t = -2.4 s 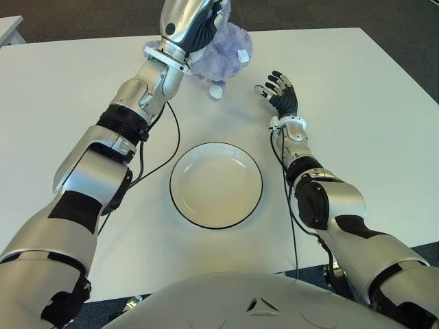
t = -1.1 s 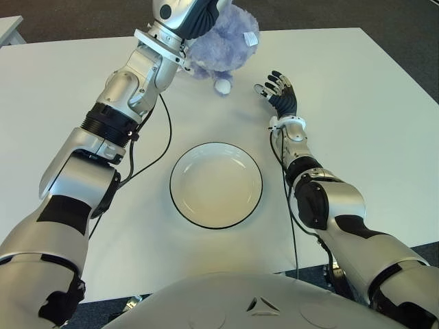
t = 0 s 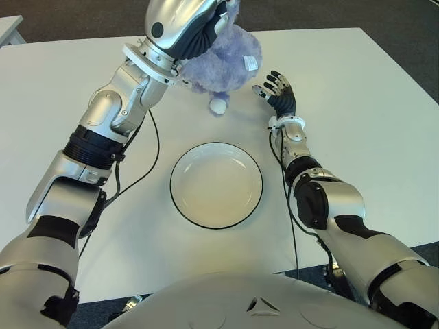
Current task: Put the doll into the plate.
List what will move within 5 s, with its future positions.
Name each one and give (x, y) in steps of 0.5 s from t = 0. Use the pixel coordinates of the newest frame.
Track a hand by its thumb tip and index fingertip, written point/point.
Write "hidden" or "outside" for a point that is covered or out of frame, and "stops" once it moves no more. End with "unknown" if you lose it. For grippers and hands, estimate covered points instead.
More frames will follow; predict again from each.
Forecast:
purple plush rabbit doll: (213, 55) (211, 58) (209, 65) (207, 73) (205, 72) (195, 74) stops
left robot hand: (223, 5)/(232, 0) (220, 8)/(231, 1) (223, 17)/(237, 10) (226, 27)/(242, 19) (223, 20)/(239, 10) (204, 24)/(221, 15) stops

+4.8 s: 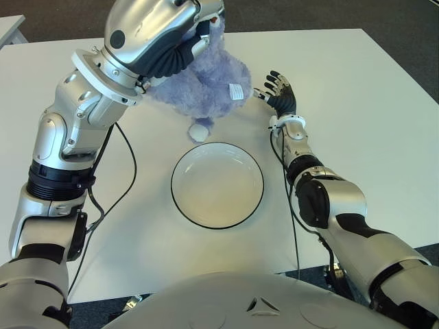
purple plush rabbit doll: (195, 74) (195, 74) (195, 74) (206, 98) (216, 115) (216, 120) (216, 121) (216, 123) (216, 128) (216, 132) (216, 135)
left robot hand: (204, 25)/(221, 16) (204, 25)/(221, 16) (204, 25)/(221, 16) (235, 83)/(251, 76) (242, 82)/(260, 76) (244, 82)/(262, 77) (246, 83)/(264, 77) (246, 84)/(265, 78) (248, 92)/(266, 86) (248, 103)/(267, 98) (248, 111)/(267, 107)
right robot hand: (254, 90)/(265, 84) (254, 90)/(265, 84) (254, 90)/(265, 84) (257, 85)/(264, 85) (257, 87)/(262, 86) (259, 86)/(264, 85) (261, 86)/(265, 85) stops

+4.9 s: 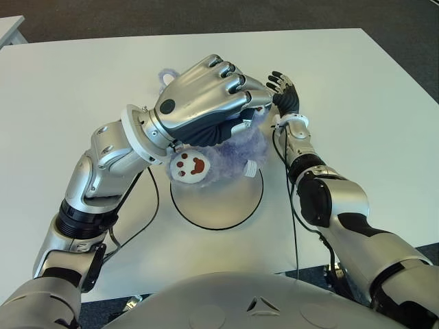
left robot hand: (249, 112)/(268, 108) (245, 105)/(264, 103) (246, 101)/(267, 99) (245, 107)/(266, 105) (247, 114)/(268, 112) (251, 118)/(276, 116) (250, 116)/(275, 113) (249, 115)/(272, 112) (247, 117)/(270, 114) (247, 117)/(270, 114) (247, 122)/(272, 120)

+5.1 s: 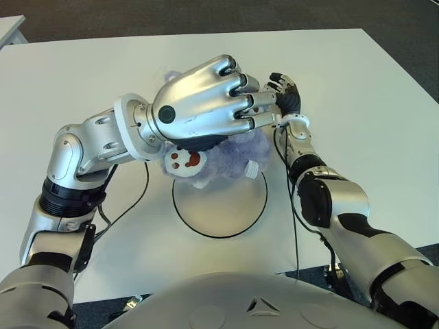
left robot hand: (247, 123)/(273, 122) (246, 126)/(292, 119) (239, 120)/(290, 104) (238, 117)/(271, 112) (238, 113)/(259, 117) (239, 112)/(259, 117) (239, 112)/(259, 117) (243, 124)/(262, 126) (249, 145)/(267, 142) (250, 149)/(268, 145) (249, 150)/(267, 145)

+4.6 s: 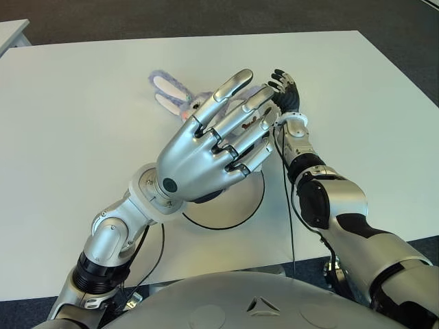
left robot hand: (250, 149)/(268, 145) (248, 150)/(267, 145) (244, 136)/(262, 134) (242, 123)/(262, 125) (240, 121)/(260, 123) stops

